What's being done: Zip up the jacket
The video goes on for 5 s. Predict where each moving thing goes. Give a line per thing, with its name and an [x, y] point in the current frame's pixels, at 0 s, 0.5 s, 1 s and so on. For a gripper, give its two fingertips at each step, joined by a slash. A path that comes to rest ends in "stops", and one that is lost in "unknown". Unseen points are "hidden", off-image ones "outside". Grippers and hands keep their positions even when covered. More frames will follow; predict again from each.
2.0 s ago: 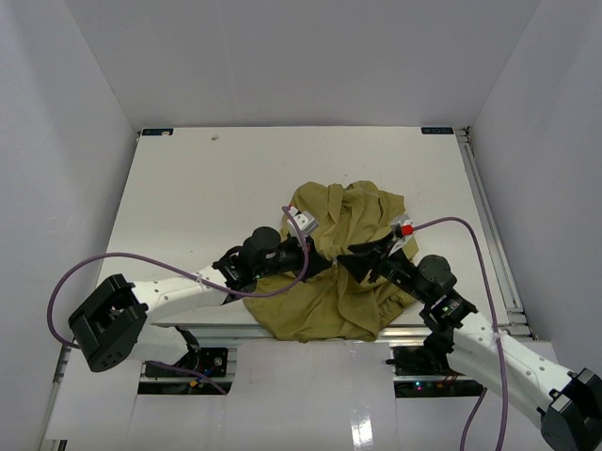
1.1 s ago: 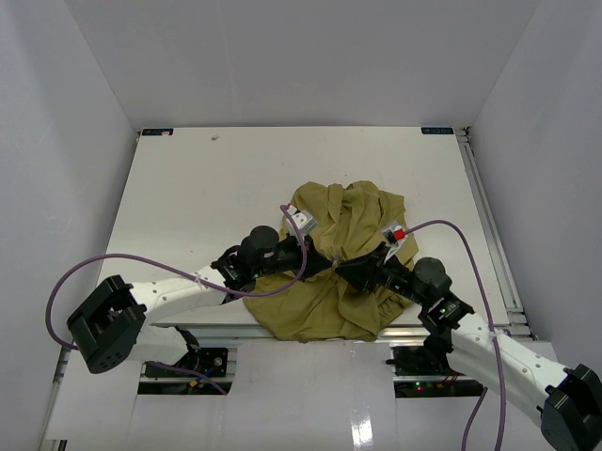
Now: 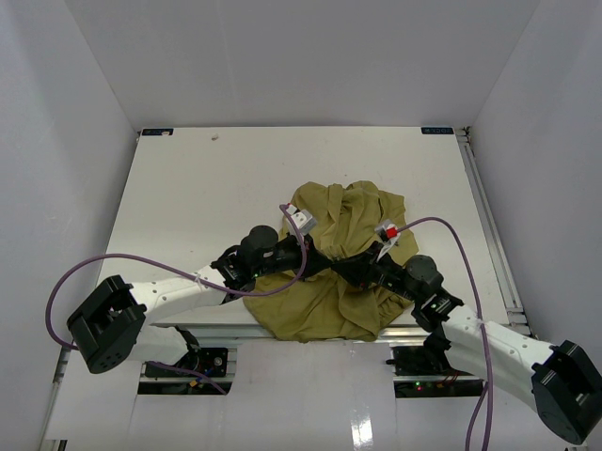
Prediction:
robot's left gripper: [332, 263]/[332, 263] [333, 260]/[333, 260] [331, 258]/[331, 258] [330, 257]/[330, 257] [330, 255]/[330, 255] [329, 253]/[329, 253] [326, 259]/[326, 259] [324, 265]/[324, 265] [319, 265]/[319, 265] stops
robot's right gripper: [331, 265]/[333, 263] [332, 261]/[332, 261] [333, 258]/[333, 258] [330, 258]/[330, 258] [330, 253]/[330, 253] [329, 250]/[329, 250] [331, 252]/[333, 250] [323, 237]/[335, 222] [332, 257]/[341, 228] [319, 284]/[321, 258] [317, 278]/[318, 259]

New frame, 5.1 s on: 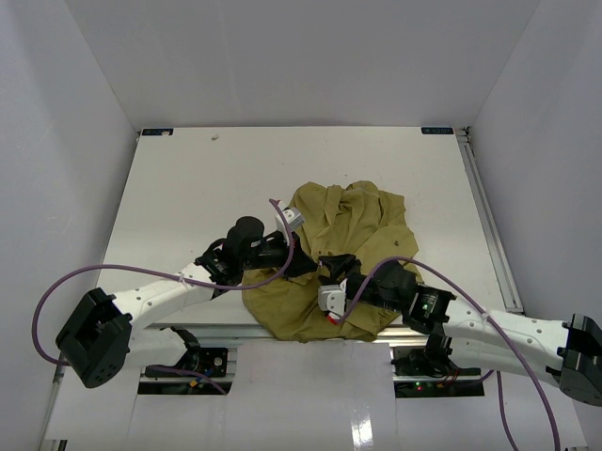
robot's right gripper: [317, 277]/[318, 259] [315, 273]/[315, 262] [316, 263]/[316, 263] [320, 258]/[320, 258] [317, 249]/[317, 249] [316, 243]/[316, 243] [311, 228]/[311, 228] [317, 210]/[317, 210] [323, 215]/[336, 205] [318, 245]/[326, 241] [317, 247]/[323, 245]

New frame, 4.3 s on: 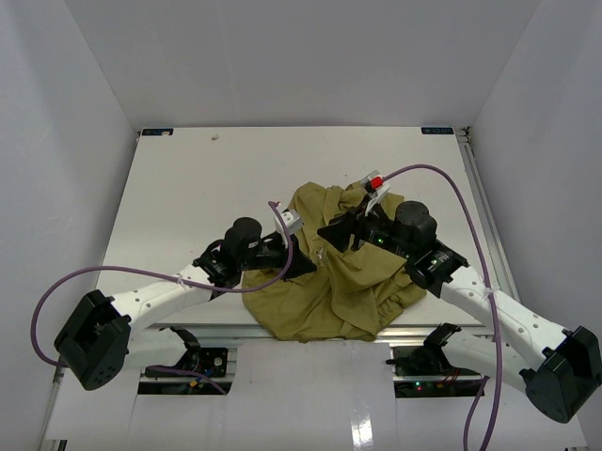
robot's right gripper: [318, 230]/[328, 222] [317, 247]/[323, 244] [318, 246]/[324, 245] [315, 253]/[320, 252] [314, 252]/[320, 251] [317, 246]/[324, 243] [314, 249]/[321, 247] [311, 251]/[317, 250] [311, 249]/[312, 249] [316, 245]/[316, 245] [325, 245]/[325, 245]

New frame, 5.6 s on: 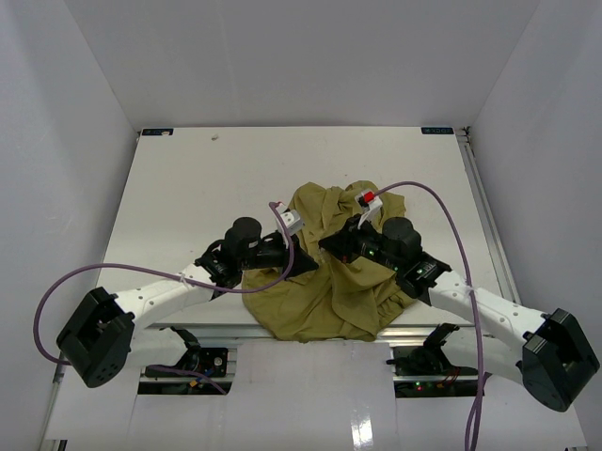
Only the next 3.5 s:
olive green jacket: [336, 265] [337, 265] [338, 264] [339, 261] [341, 253] [338, 249] [335, 245] [333, 241]
robot's left gripper: [319, 266]/[319, 266] [318, 266]/[318, 266] [317, 268]/[317, 268] [312, 265]/[312, 265] [298, 253]/[298, 253] [278, 236]/[278, 236] [268, 230]/[268, 230] [259, 235]/[279, 236]
robot's right gripper: [320, 240]/[320, 240] [323, 225]/[323, 225] [336, 204]/[336, 204] [360, 169]/[360, 169] [385, 140]/[385, 140] [396, 111]/[396, 111] [419, 101]/[419, 101] [385, 128]/[403, 135]

